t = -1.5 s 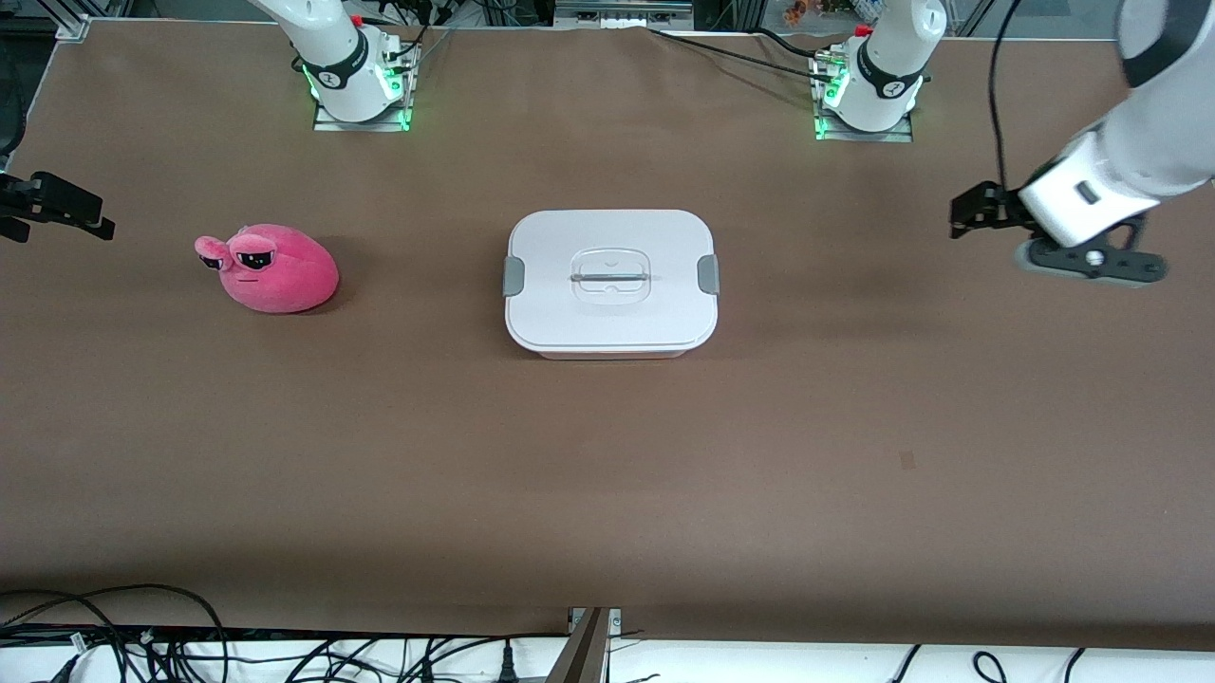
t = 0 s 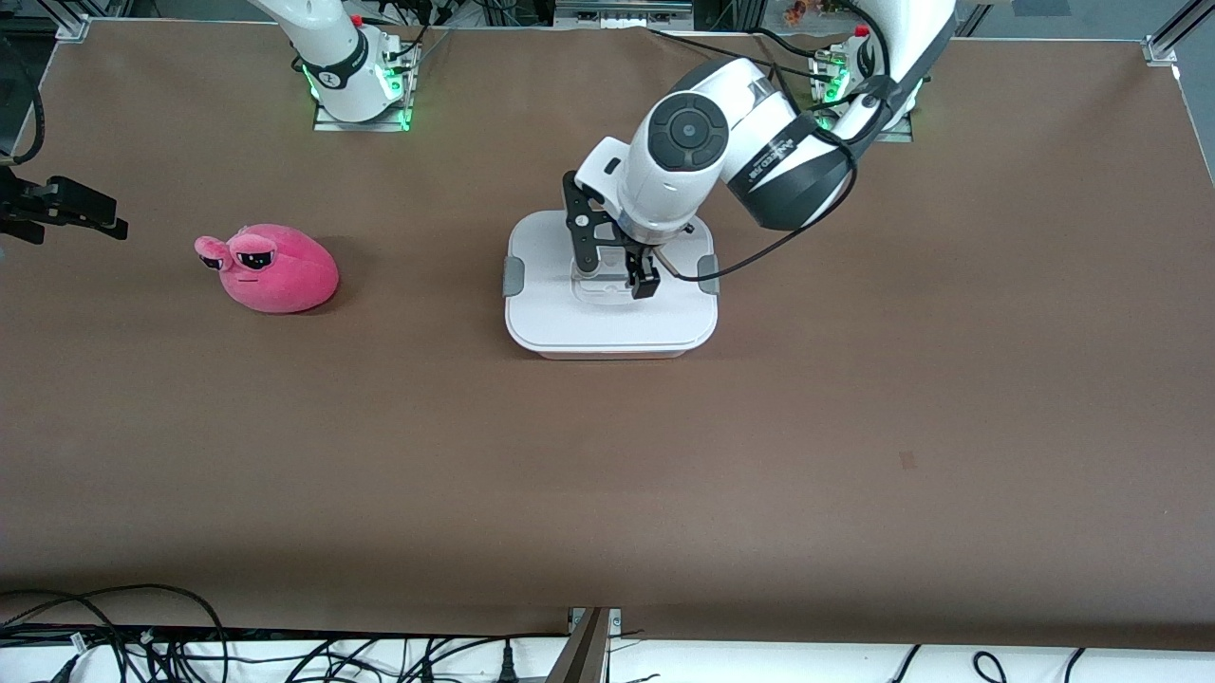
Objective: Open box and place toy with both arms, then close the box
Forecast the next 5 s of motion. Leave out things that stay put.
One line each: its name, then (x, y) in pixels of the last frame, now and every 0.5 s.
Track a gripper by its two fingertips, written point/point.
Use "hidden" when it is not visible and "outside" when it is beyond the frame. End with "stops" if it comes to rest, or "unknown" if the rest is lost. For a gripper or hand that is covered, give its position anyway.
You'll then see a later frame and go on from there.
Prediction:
white box lid: (611, 279) (611, 279) (611, 279) (610, 283) (625, 250) (749, 281) (906, 334) (982, 345) (976, 345) stops
pink plush toy: (271, 268) (271, 268) (271, 268) (271, 268) (271, 268) (271, 268) (271, 268) (271, 268) (276, 269) (281, 274) (321, 269)
robot's left gripper: (621, 226)/(633, 283) (610, 248)/(617, 302) (609, 270)/(611, 288) (607, 273)/(608, 277) (612, 227)/(612, 231) (738, 263)/(739, 268) (918, 322)/(918, 327) (999, 338)/(999, 342) (984, 340)/(984, 345) stops
robot's right gripper: (46, 235)/(123, 232) (81, 233)/(153, 222) (152, 248)/(211, 221) (198, 262)/(239, 219) (224, 279)/(242, 225) (225, 279)/(238, 225) (231, 274)/(242, 228) (238, 269)/(247, 228) (245, 256)/(246, 250) (243, 256)/(246, 252) (261, 242)/(266, 239)

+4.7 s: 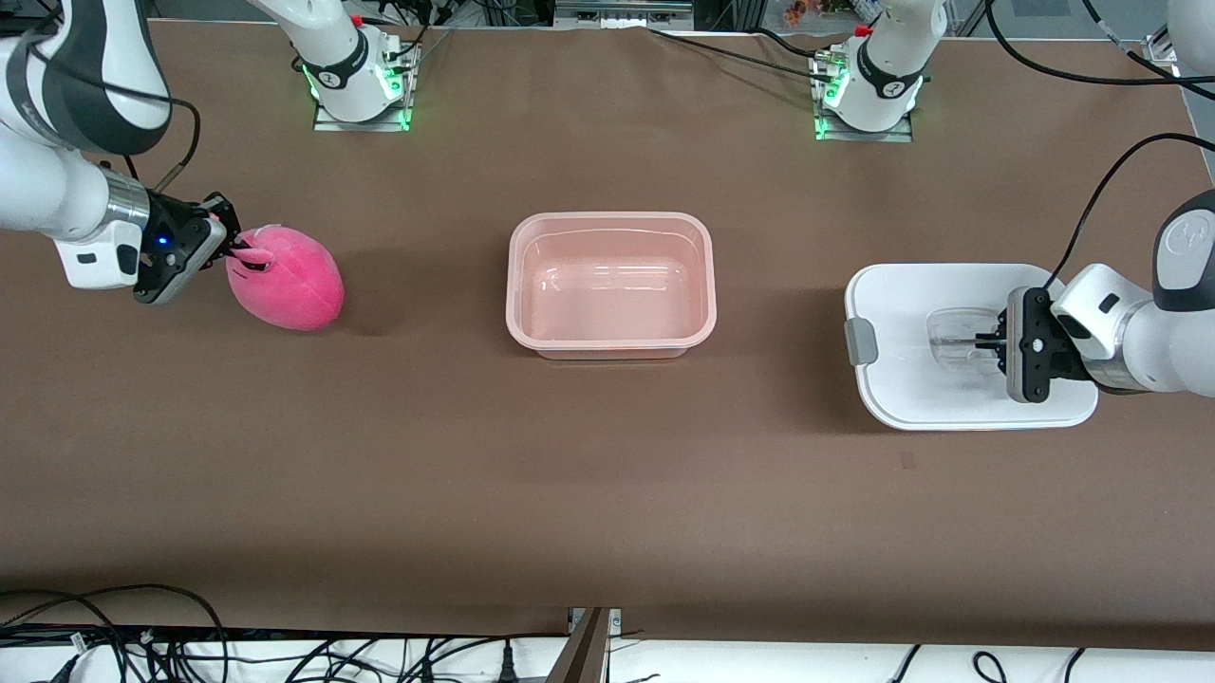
white box lid: (972, 345) (972, 345) (972, 345) (972, 345) (972, 345) (972, 345) (972, 345) (972, 345) (972, 345) (972, 345) (944, 337)
pink plush toy: (283, 277) (349, 263) (415, 248) (468, 243) (493, 248) (513, 256) (533, 265) (590, 281) (621, 288) (592, 285) (585, 283)
robot's right gripper: (241, 252)/(245, 248) (292, 237)/(297, 234) (381, 215)/(387, 214) (448, 213)/(454, 213) (483, 222)/(490, 223) (525, 236)/(531, 237) (571, 256)/(576, 257) (604, 277)/(609, 278) (621, 279)/(645, 285) (548, 286)/(609, 297) (509, 294)/(571, 304)

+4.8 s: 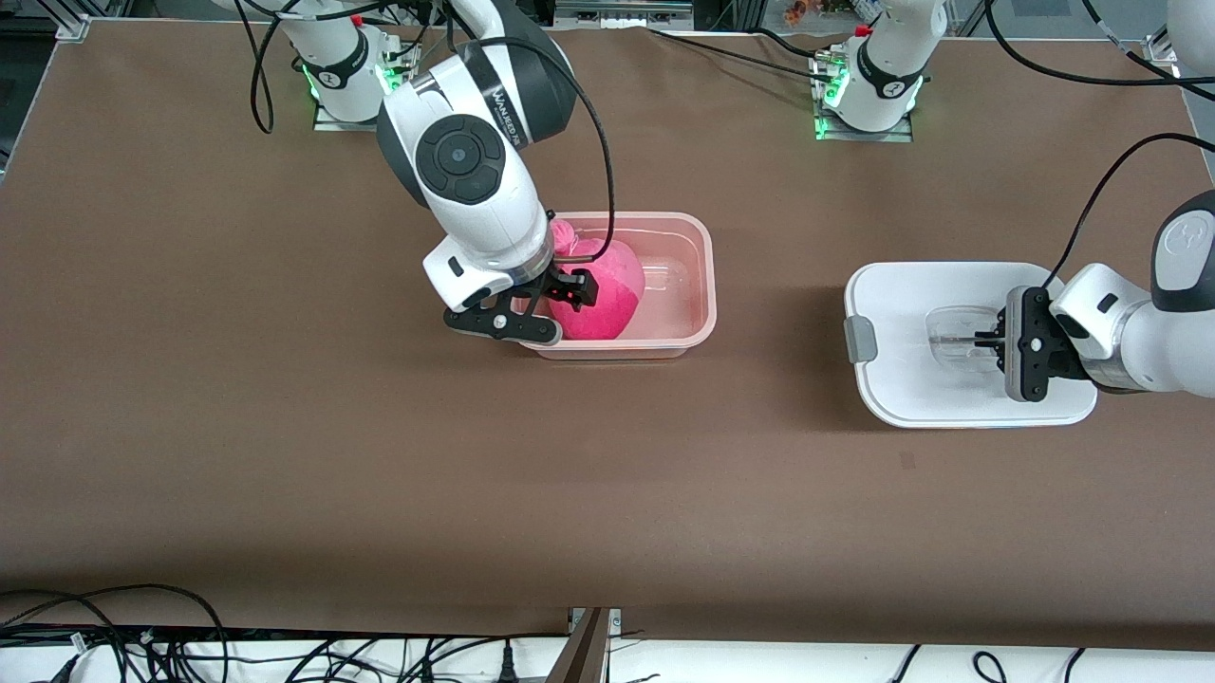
white box lid: (972, 345) (881, 318) (758, 273) (640, 260) (612, 270) stops
robot's left gripper: (982, 338)/(982, 343) (895, 316)/(895, 321) (747, 260)/(748, 265) (627, 240)/(627, 244) (604, 258)/(605, 262) (596, 269)/(596, 274) (605, 265)/(605, 269) (610, 266)/(610, 270) (609, 271)/(609, 275) (611, 275)/(611, 281) (620, 251)/(625, 296)
robot's right gripper: (511, 294)/(574, 304) (460, 302)/(524, 311) (294, 279)/(363, 283) (151, 207)/(221, 214) (148, 203)/(215, 211) (165, 218)/(234, 226) (176, 218)/(243, 225) (186, 219)/(254, 226) (186, 219)/(253, 227) (179, 214)/(248, 222) (172, 211)/(241, 219)

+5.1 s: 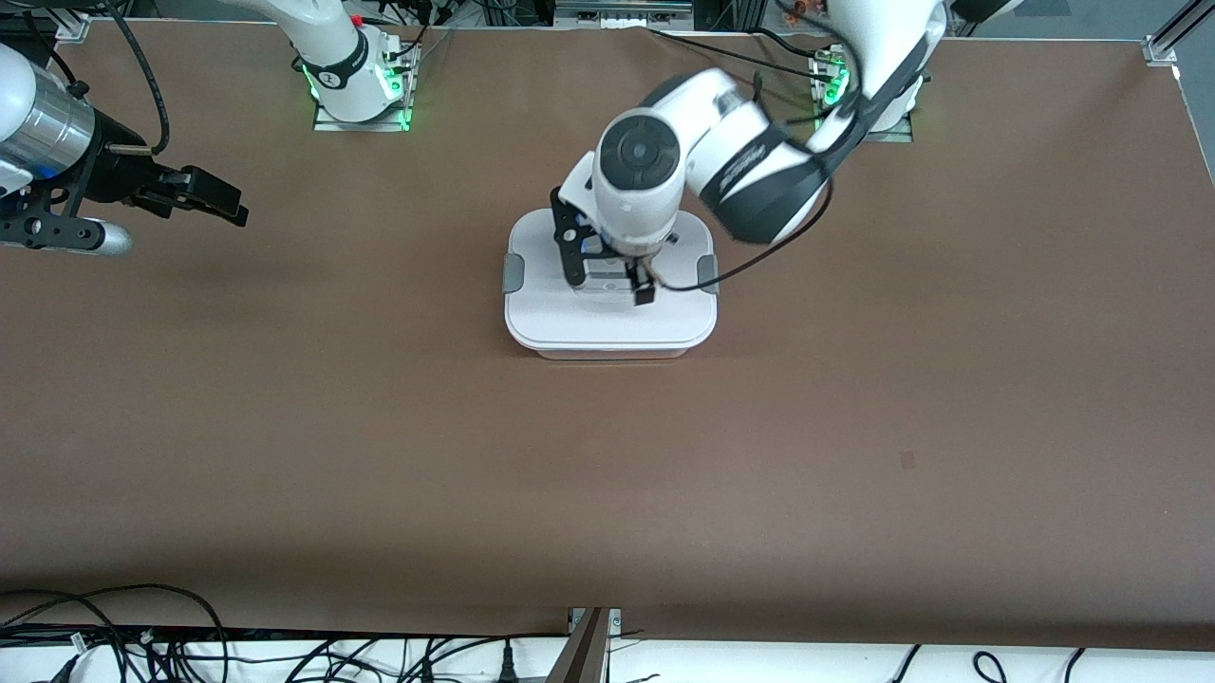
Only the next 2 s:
robot's left gripper: (628, 233)/(639, 288) (766, 254)/(810, 310) (927, 284)/(997, 328) (1001, 270)/(1078, 286) (992, 257)/(1068, 266)

